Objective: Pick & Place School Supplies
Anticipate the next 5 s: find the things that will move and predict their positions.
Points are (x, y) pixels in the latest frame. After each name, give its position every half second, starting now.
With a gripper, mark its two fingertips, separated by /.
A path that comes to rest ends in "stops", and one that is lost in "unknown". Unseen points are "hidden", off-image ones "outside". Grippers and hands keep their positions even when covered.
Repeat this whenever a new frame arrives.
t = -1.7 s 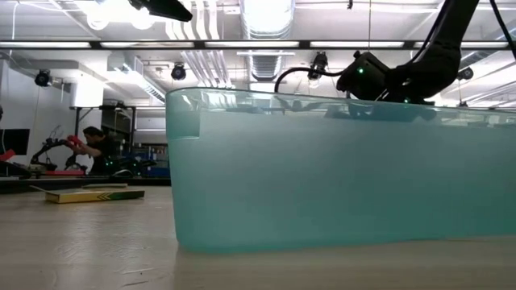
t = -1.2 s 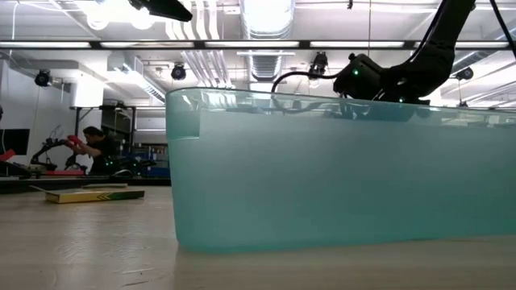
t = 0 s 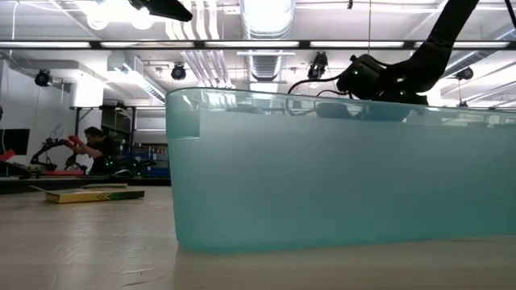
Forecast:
robot's right gripper: (319, 172)/(327, 181) (317, 171)/(326, 181) (308, 170)/(321, 183) (310, 173)/(323, 185) (310, 174)/(322, 185) (307, 170)/(319, 183) (308, 172)/(320, 184) (305, 179)/(318, 192) stops

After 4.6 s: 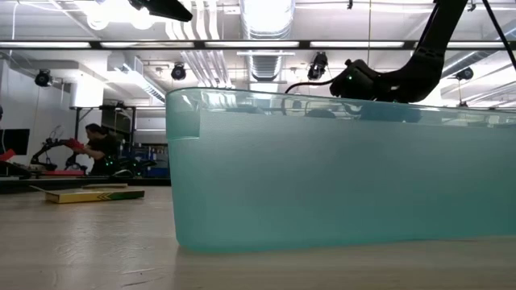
robot's right gripper: (304, 178)/(316, 191) (302, 175)/(314, 189) (306, 179)/(318, 193) (306, 178)/(319, 193) (298, 185)/(312, 199) (297, 186)/(310, 198) (299, 187)/(311, 198) (296, 185)/(308, 196) (295, 185)/(307, 196) (295, 190)/(307, 200) (292, 193)/(303, 202)

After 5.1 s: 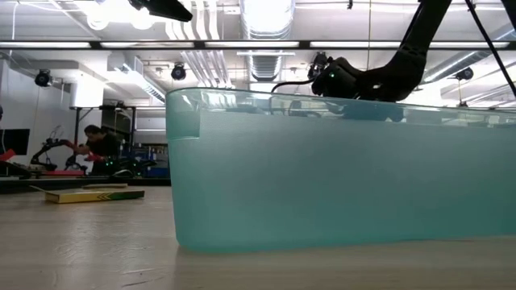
robot's right gripper: (291, 193)/(303, 202) (294, 196)/(300, 201) (297, 199)/(298, 199) (296, 192)/(296, 192) (291, 176)/(291, 176) (285, 162)/(285, 162) (281, 137)/(281, 137) (286, 103)/(286, 103) (301, 57)/(301, 57) (342, 4)/(342, 4) outside

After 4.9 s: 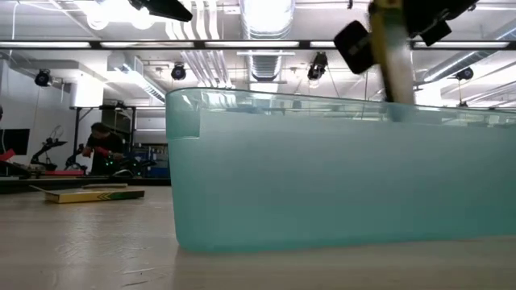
translucent teal plastic bin: (343, 171) (358, 170) stops
flat yellow box: (394, 61) (456, 127) (452, 166) (448, 205) (447, 213) stops
robot's right gripper: outside (430, 40)/(430, 40) (404, 109)/(404, 109) (352, 124)/(352, 125) (301, 42)/(301, 42) outside outside outside/(338, 2) outside/(340, 5) stops

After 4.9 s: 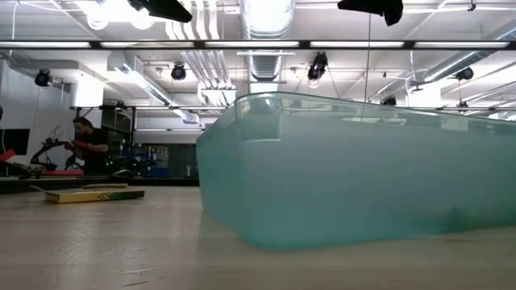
robot's left gripper: (188, 19)/(191, 17) (149, 61)/(160, 47) (121, 68)/(144, 52) (114, 88)/(143, 71) (103, 92)/(135, 71) (37, 118)/(84, 103) (12, 140)/(67, 127) outside/(55, 156) (24, 196)/(63, 181) (34, 195)/(59, 184) (51, 188)/(53, 187)

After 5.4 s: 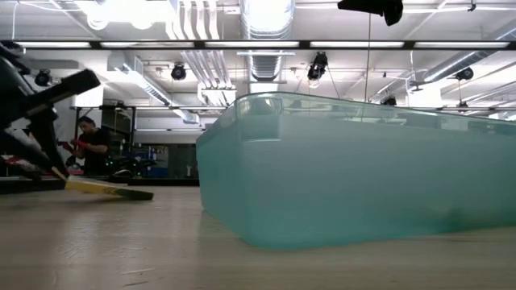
yellow and green box with open flap: (107, 188) (167, 121) (228, 54) (276, 1) hidden hidden hidden hidden hidden hidden hidden
flat yellow box: (447, 213) (447, 213) (447, 213) (447, 213) (447, 213) (447, 213) (458, 215) (463, 216) (463, 216) (462, 216) (459, 215)
robot's left gripper: (68, 171)/(68, 171) (114, 98)/(114, 98) (184, 1)/(184, 1) outside (281, 26)/(282, 25) (304, 84)/(304, 83) (304, 115)/(306, 113) (298, 123)/(308, 113) (288, 136)/(307, 119) (261, 162)/(285, 143) (254, 87)/(270, 73)

